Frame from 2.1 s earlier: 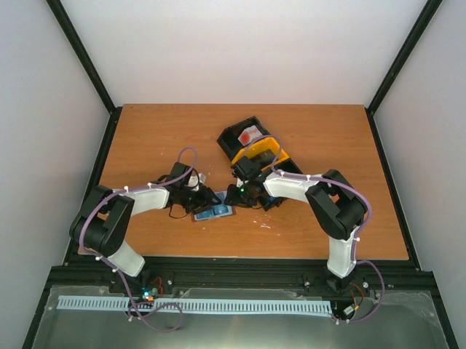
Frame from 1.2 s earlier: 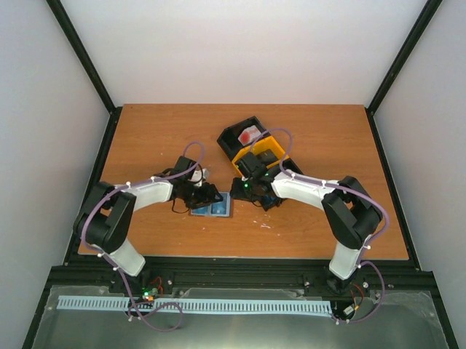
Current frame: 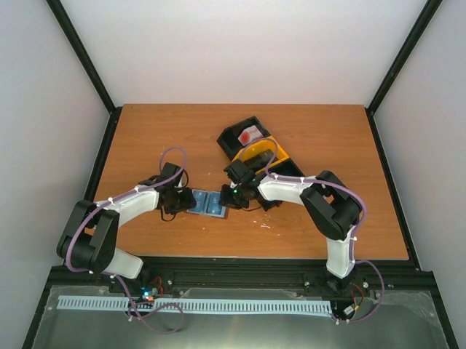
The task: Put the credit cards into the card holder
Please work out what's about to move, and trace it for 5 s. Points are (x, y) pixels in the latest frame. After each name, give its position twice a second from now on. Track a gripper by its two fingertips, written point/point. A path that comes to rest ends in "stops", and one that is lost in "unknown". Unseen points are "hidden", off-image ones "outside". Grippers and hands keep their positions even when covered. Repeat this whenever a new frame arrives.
brown card holder with clear sleeves: (207, 203) (210, 201) (211, 201) (213, 200) (213, 200) (216, 200) stops
robot's left gripper: (185, 207)/(196, 203) (188, 207)/(196, 204) (189, 208)/(197, 205) (190, 207)/(198, 204) (191, 207)/(198, 204) (191, 207)/(198, 204) (191, 206)/(198, 204) (186, 207)/(194, 204) (175, 192)/(188, 186) (185, 186)/(195, 182) (188, 187)/(201, 183)
robot's right gripper: (219, 204)/(224, 205) (212, 201)/(218, 203) (207, 199)/(214, 203) (210, 200)/(216, 203) (210, 199)/(212, 200) (219, 199)/(220, 199) (216, 195)/(221, 196) (204, 195)/(212, 196) (207, 183)/(216, 186) (204, 200)/(210, 201) (219, 173)/(229, 173)

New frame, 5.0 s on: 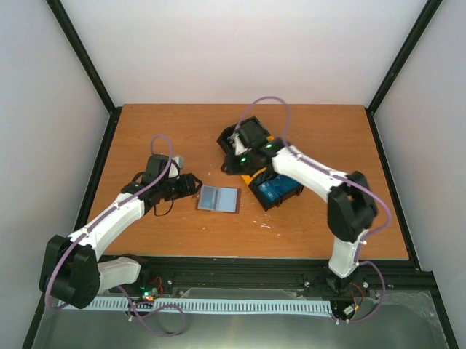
robot's left gripper: (189, 187)/(201, 183) (194, 181)/(207, 180) (197, 177)/(210, 176) (223, 173)/(229, 174) (243, 183)/(249, 186) (244, 186)/(250, 189) stops
robot's right gripper: (223, 170)/(232, 170) (268, 186)/(276, 185) (268, 188)/(275, 187) (269, 187)/(273, 187) (268, 188)/(272, 187) (265, 188)/(269, 188) (266, 188)/(269, 188) (264, 188)/(267, 188) (261, 196)/(266, 196) (265, 192)/(267, 192) (266, 188)/(267, 187)

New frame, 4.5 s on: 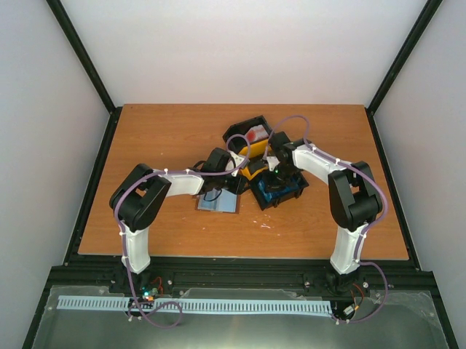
robot's right gripper: (265, 192)/(267, 192) (266, 187)/(267, 187) (266, 188)/(268, 188) (265, 187)/(266, 187) (269, 183)/(270, 183) (268, 181)/(270, 181) (266, 184)/(272, 184) stops

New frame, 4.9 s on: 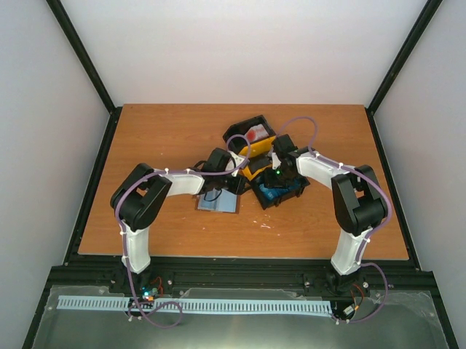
blue credit card: (271, 190) (271, 190) (271, 190) (269, 190) (271, 191) (272, 191) (272, 191) (273, 191) (277, 189) (281, 187) (280, 186)
robot's right gripper: (266, 186)/(272, 186) (266, 183)/(273, 183) (265, 185)/(272, 184) (264, 184)/(270, 185) (257, 190)/(263, 192) (261, 190)/(267, 191) (260, 191)/(268, 191) (260, 192)/(268, 192) (267, 189)/(273, 189) (272, 186)/(277, 186) (277, 184)/(281, 184)

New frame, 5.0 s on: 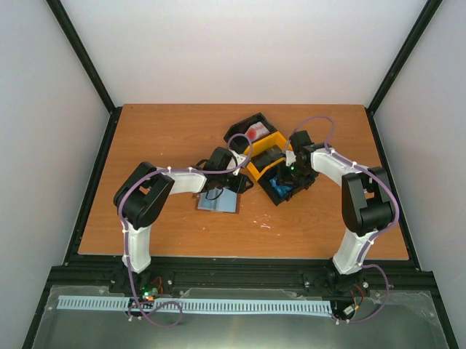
blue credit card: (280, 186) (280, 185) (284, 173) (278, 164) (260, 161) (252, 166) (249, 170) (248, 170) (245, 179) (235, 194) (227, 198)
robot's left gripper: (246, 182)/(253, 186) (246, 182)/(253, 186) (245, 178)/(253, 182) (242, 164)/(253, 169) (233, 156)/(241, 153) (243, 164)/(246, 158) (243, 162)/(244, 161) (241, 162)/(242, 160) (221, 173)/(233, 163) (195, 204)/(205, 200) (196, 202)/(203, 200)
robot's right gripper: (278, 184)/(281, 184) (276, 185)/(279, 185) (284, 169)/(285, 169) (282, 159)/(282, 159) (263, 153)/(263, 153) (255, 160)/(255, 161) (252, 166)/(253, 168) (252, 167)/(252, 167) (253, 174)/(253, 174) (237, 196)/(238, 197) (229, 195)/(229, 195)

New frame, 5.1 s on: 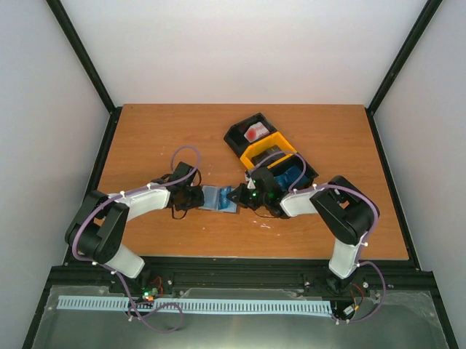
blue credit card: (226, 198) (223, 197) (222, 196) (217, 196) (214, 196) (211, 197) (212, 198) (212, 198) (211, 199) (212, 199) (215, 199)
robot's left gripper: (196, 202)/(203, 200) (198, 202)/(203, 201) (199, 202)/(203, 201) (199, 202)/(204, 201) (198, 203)/(203, 201) (196, 204)/(205, 201) (183, 205)/(201, 199) (187, 203)/(203, 199) (190, 199)/(200, 197) (194, 202)/(196, 201) (198, 197)/(199, 197)
robot's right gripper: (227, 196)/(227, 196) (225, 196)/(226, 196) (224, 196)/(224, 196) (217, 195)/(218, 195) (212, 195)/(213, 196) (210, 195)/(218, 199) (217, 195)/(229, 198) (218, 195)/(231, 198) (219, 195)/(231, 197) (225, 194)/(239, 195) (235, 194)/(249, 194)

